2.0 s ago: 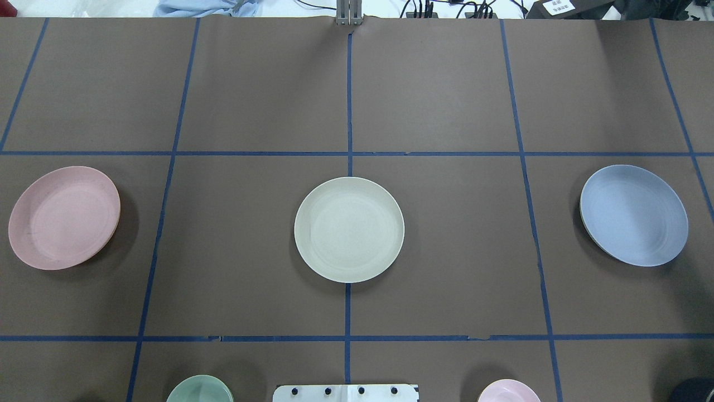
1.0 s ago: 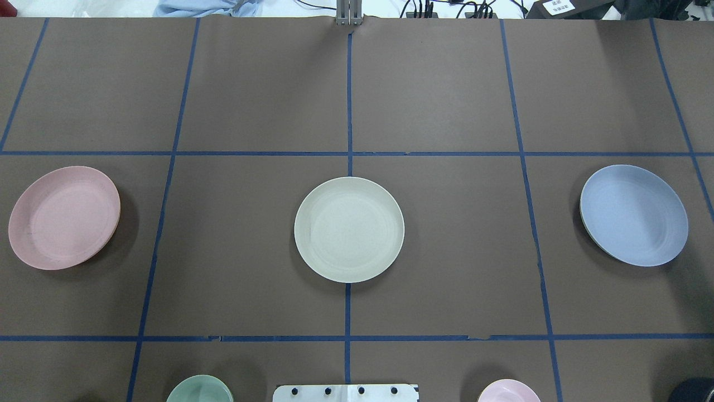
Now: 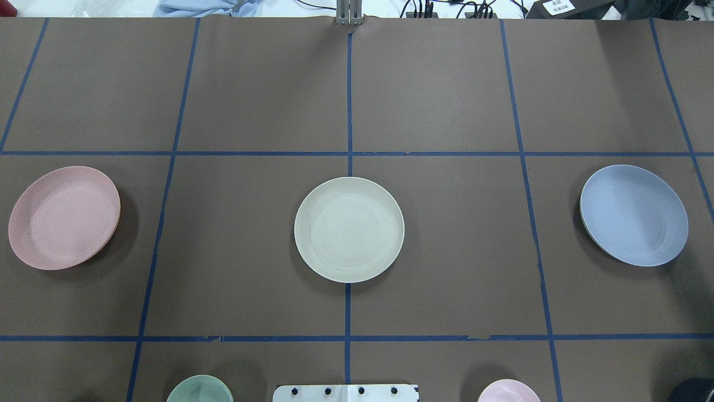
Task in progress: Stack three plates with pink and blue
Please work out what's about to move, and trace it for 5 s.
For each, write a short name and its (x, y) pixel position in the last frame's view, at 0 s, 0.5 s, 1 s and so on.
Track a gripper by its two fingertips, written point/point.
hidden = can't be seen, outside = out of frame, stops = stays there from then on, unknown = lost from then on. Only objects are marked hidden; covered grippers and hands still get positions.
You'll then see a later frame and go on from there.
pink plate: (65, 218) (65, 218) (65, 218) (65, 218) (65, 218) (65, 218) (65, 218) (66, 219) (70, 220) (78, 197) (107, 173)
robot's left gripper: outside outside outside outside/(9, 194) outside/(29, 216) outside/(33, 214) (11, 200)/(40, 209) (17, 204)/(38, 210) (29, 213)/(32, 214) (27, 187)/(28, 187) (56, 167)/(58, 167)
robot's right gripper: outside (711, 167)/outside (702, 171)/outside stops

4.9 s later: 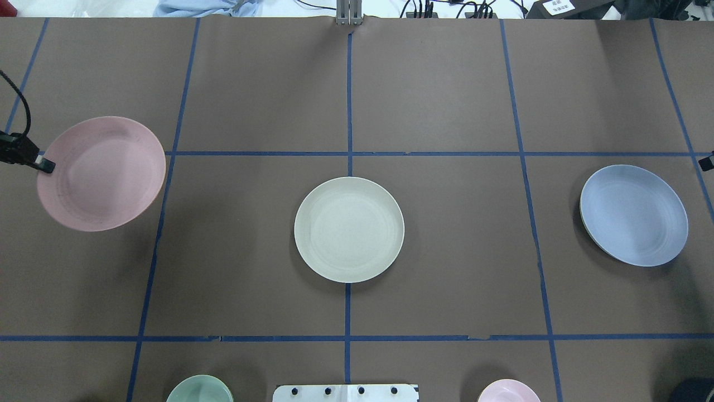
pink plate: (102, 174) (158, 166) (229, 182) (309, 216) (346, 231) stops
robot's left gripper: (52, 169)/(54, 169) (132, 165)/(133, 165) (230, 194)/(232, 194) (275, 221)/(277, 221) (292, 227)/(294, 227) (294, 227)/(296, 227) (295, 224)/(297, 224) (296, 222)/(301, 222) (286, 221)/(313, 220) (275, 201)/(303, 199) (269, 193)/(298, 190)
robot's right gripper: (699, 168)/outside (699, 169)/outside (699, 171)/outside (699, 172)/outside (698, 172)/outside (698, 172)/outside (698, 173)/outside (697, 173)/outside (697, 173)/outside (689, 183)/outside (674, 192)/(707, 188)

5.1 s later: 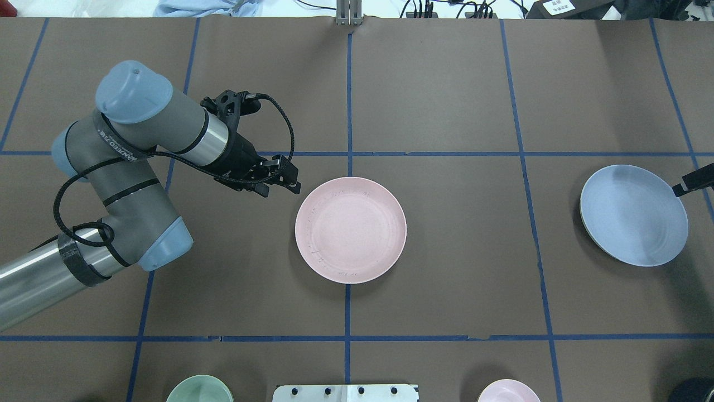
blue plate: (634, 216) (634, 216) (634, 216) (634, 216) (634, 216) (624, 213) (598, 188) (540, 153) (426, 161) (368, 199) (353, 214)
robot's left gripper: (269, 192)/(298, 190) (269, 192)/(298, 189) (268, 192)/(297, 189) (269, 192)/(298, 189) (269, 192)/(299, 188) (269, 192)/(298, 189) (265, 192)/(295, 189) (254, 188)/(283, 185) (231, 178)/(259, 175) (213, 167)/(240, 166) (211, 167)/(239, 165)
robot's right gripper: (673, 193)/(707, 189) (670, 197)/(703, 194) (658, 210)/(690, 206) (659, 215)/(690, 212) (664, 218)/(682, 217) (664, 211)/(667, 211) (642, 185)/(644, 185) (573, 157)/(574, 158) (466, 170)/(468, 171) (418, 214)/(420, 214) (399, 228)/(401, 228)

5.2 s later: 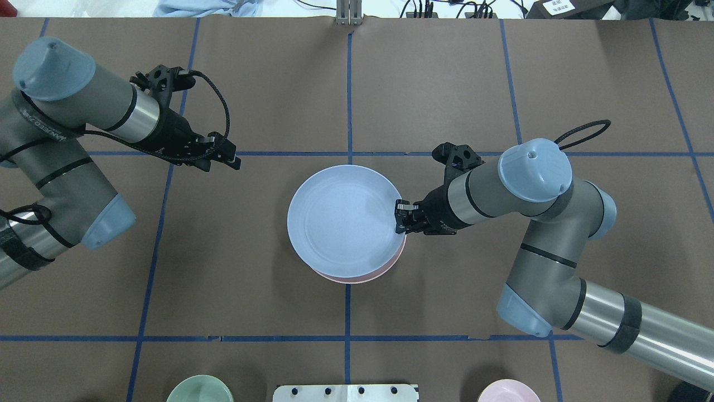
robot's left gripper: (211, 167)/(238, 165) (211, 167)/(238, 166) (184, 161)/(210, 163) (88, 134)/(112, 142) outside outside outside outside outside stops
robot's right gripper: (397, 229)/(400, 230) (390, 227)/(408, 232) (423, 196)/(459, 209) (541, 166)/(577, 171) (677, 146)/outside outside outside outside outside outside outside

